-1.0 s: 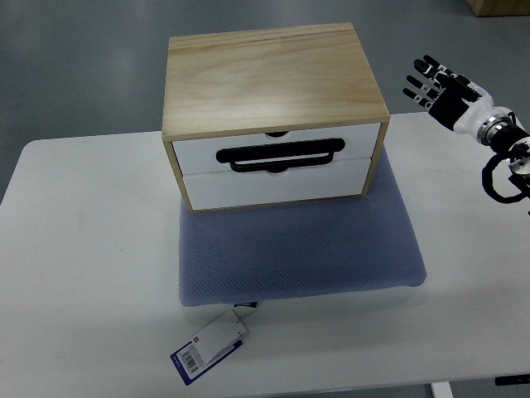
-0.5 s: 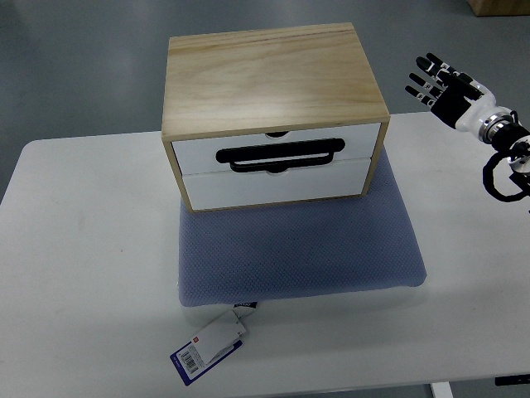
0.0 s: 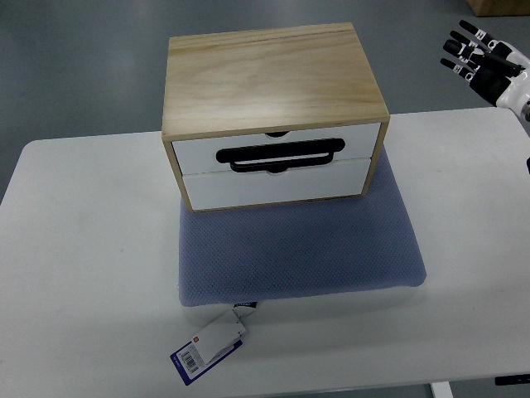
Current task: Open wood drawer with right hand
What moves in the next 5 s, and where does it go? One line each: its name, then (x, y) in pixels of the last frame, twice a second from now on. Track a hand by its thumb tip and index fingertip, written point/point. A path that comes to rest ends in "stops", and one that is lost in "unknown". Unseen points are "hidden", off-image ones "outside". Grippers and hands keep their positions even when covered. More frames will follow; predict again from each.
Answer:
white-front wooden drawer with black handle: (277, 149) (277, 149) (277, 149) (277, 149) (277, 149) (277, 149) (277, 149) (276, 150) (276, 152) (275, 155) (276, 161)
black and white robot hand: (446, 46)/(461, 22) outside (463, 58)/(436, 11) (392, 144)/(335, 60) (355, 172)/(296, 103) (325, 195)/(266, 139) (325, 198)/(269, 146) (325, 202)/(273, 151) (324, 207)/(274, 156) (324, 212)/(276, 161) (326, 224)/(275, 172)

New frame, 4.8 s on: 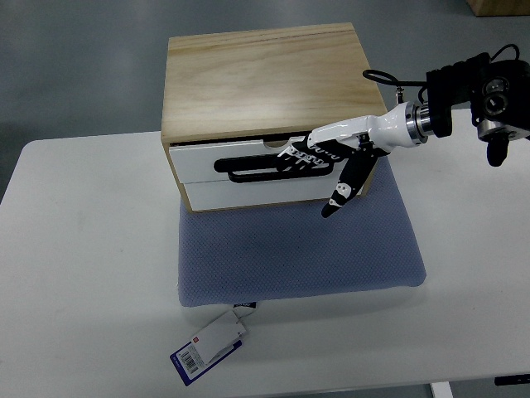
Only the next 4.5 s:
white-front wooden drawer with black handle: (275, 158) (276, 165) (279, 171) (282, 174) (285, 177) stops
black and white robot hand: (324, 216)/(276, 164) (329, 235)/(273, 183) (336, 249)/(274, 197) (344, 256)/(281, 204) (353, 264)/(288, 211) (356, 264)/(290, 210) (363, 235)/(295, 178) (387, 178)/(330, 120) (415, 116)/(391, 80) (443, 53)/(453, 40)

